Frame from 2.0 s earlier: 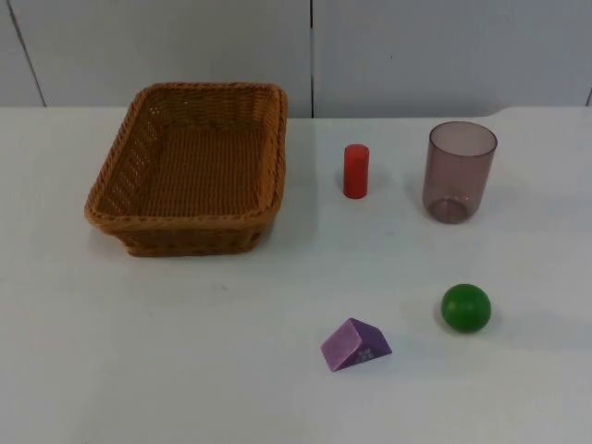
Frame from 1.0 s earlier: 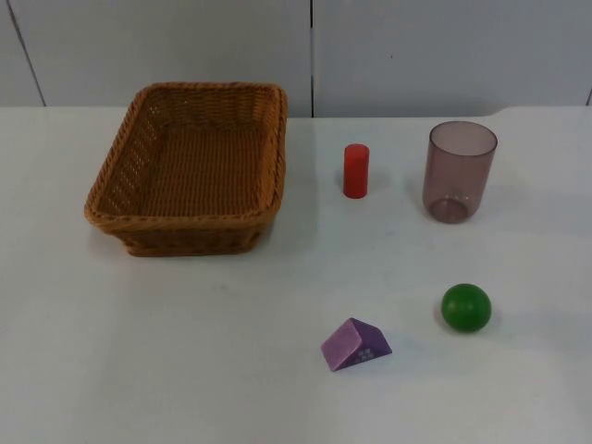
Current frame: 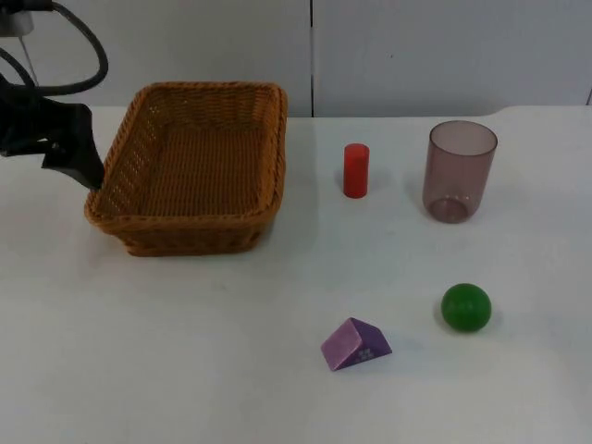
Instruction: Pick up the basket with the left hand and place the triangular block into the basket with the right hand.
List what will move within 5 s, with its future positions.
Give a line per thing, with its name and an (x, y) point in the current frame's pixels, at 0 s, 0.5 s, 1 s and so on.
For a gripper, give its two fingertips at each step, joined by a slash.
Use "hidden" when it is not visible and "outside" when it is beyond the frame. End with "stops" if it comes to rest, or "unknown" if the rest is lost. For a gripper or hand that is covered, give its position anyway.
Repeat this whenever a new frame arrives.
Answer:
brown wicker basket: (190, 168) (190, 168) (190, 167) (185, 170) (156, 185) (128, 200) (148, 214) (148, 206) stops
robot's left gripper: (6, 178)/(91, 178) (61, 152)/(131, 153) (99, 173)/(159, 173) (126, 174)/(136, 173) (67, 182)/(79, 180) (8, 201)/(21, 196) (28, 218)/(41, 212) stops
robot's right gripper: outside outside outside outside outside outside outside outside (487, 329)/(475, 240) (433, 375)/(415, 294) (378, 369)/(358, 298)

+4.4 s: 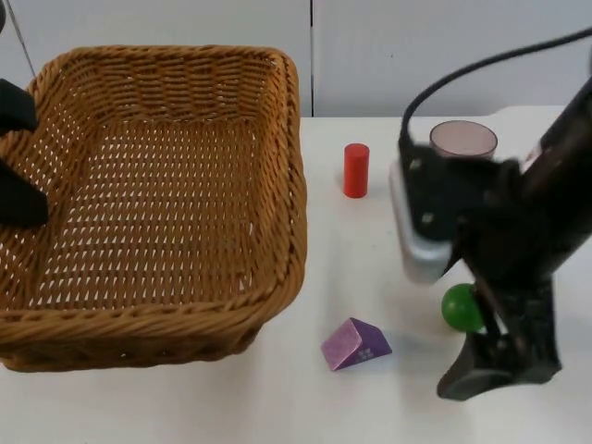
brown wicker basket: (146, 204) (147, 205) (148, 205) (148, 205) (148, 205) (150, 210) (153, 217) (154, 222) (154, 226) (154, 229) (151, 223)
purple triangular block: (355, 344) (355, 344) (355, 344) (356, 344) (425, 339) (511, 267) (569, 193) (494, 175) (347, 174) (199, 173) (194, 168)
robot's left gripper: (28, 216)/(40, 209) (28, 216)/(41, 210) (29, 217)/(41, 210) (29, 217)/(41, 210) (29, 217)/(41, 210) (31, 221)/(43, 214) (34, 227)/(46, 220) (35, 233)/(47, 226) stops
robot's right gripper: (445, 375)/(426, 291) (376, 364)/(357, 292) (378, 371)/(360, 312) (375, 354)/(367, 329) (420, 341)/(411, 316) (537, 275)/(531, 246) outside (590, 109)/outside (300, 74)/(326, 59) (198, 176)/(222, 158) (155, 43)/(239, 2)

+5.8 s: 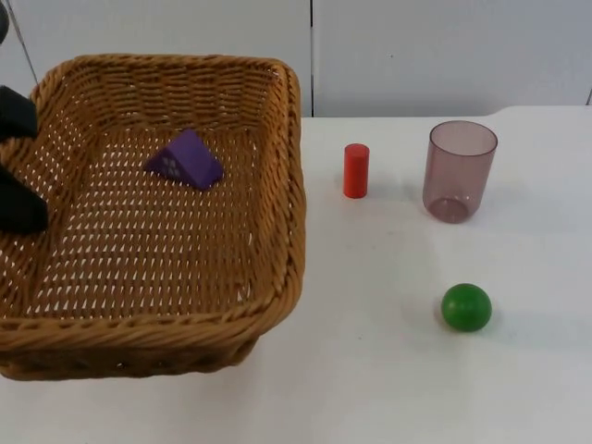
brown wicker basket: (146, 214) (169, 273) (186, 299) (190, 303) stops
purple triangular block: (185, 161) (213, 228) (232, 257) (236, 261) stops
robot's left gripper: (29, 225)/(41, 218) (76, 285)/(87, 281) (117, 309)/(126, 306) (55, 303)/(130, 283) outside/(77, 20) outside outside outside outside outside outside

